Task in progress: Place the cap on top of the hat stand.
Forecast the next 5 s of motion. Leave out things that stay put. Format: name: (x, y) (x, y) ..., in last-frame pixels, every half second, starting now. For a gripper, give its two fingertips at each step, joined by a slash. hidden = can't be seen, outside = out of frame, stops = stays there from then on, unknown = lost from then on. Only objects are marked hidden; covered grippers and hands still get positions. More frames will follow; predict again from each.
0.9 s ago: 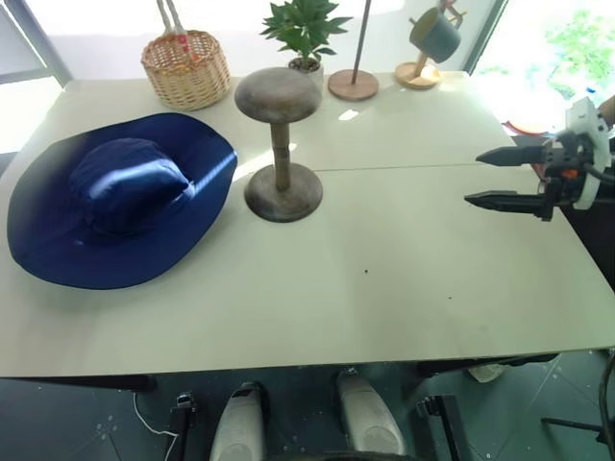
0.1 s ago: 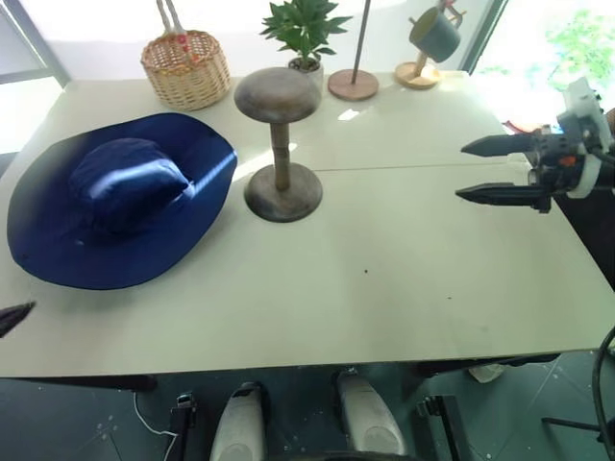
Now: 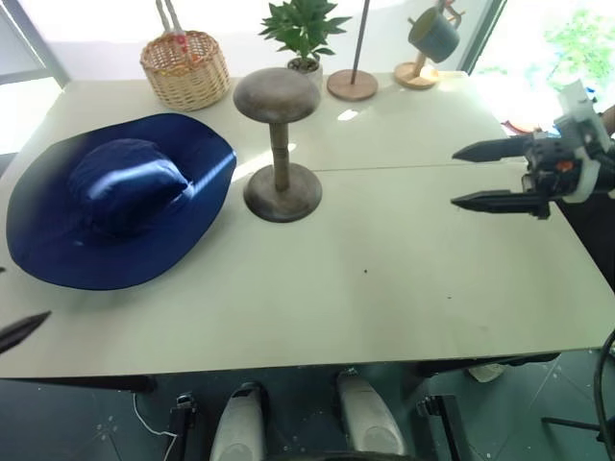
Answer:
navy blue wide-brim hat: (123, 196) (129, 194) (140, 188) (144, 168) (148, 106) (243, 66) (303, 73) (293, 128) (295, 146) stops
left gripper: (6, 270)/(52, 311) (105, 258)/(128, 301) (155, 236)/(168, 271) (171, 215)/(173, 221) (163, 126)/(166, 130) (258, 51)/(259, 55) (283, 110)/(284, 115) (273, 169)/(272, 173) (269, 199)/(268, 203) (262, 202)/(254, 226) (234, 186)/(232, 235)
right gripper: (452, 157)/(450, 202) (430, 183)/(439, 234) (428, 182)/(435, 233) (434, 174)/(437, 225) (468, 139)/(459, 188) (515, 109)/(493, 156) (541, 106)/(514, 149) (549, 116)/(522, 157) (546, 121)/(519, 163) (540, 126)/(514, 168) (537, 129)/(511, 170)

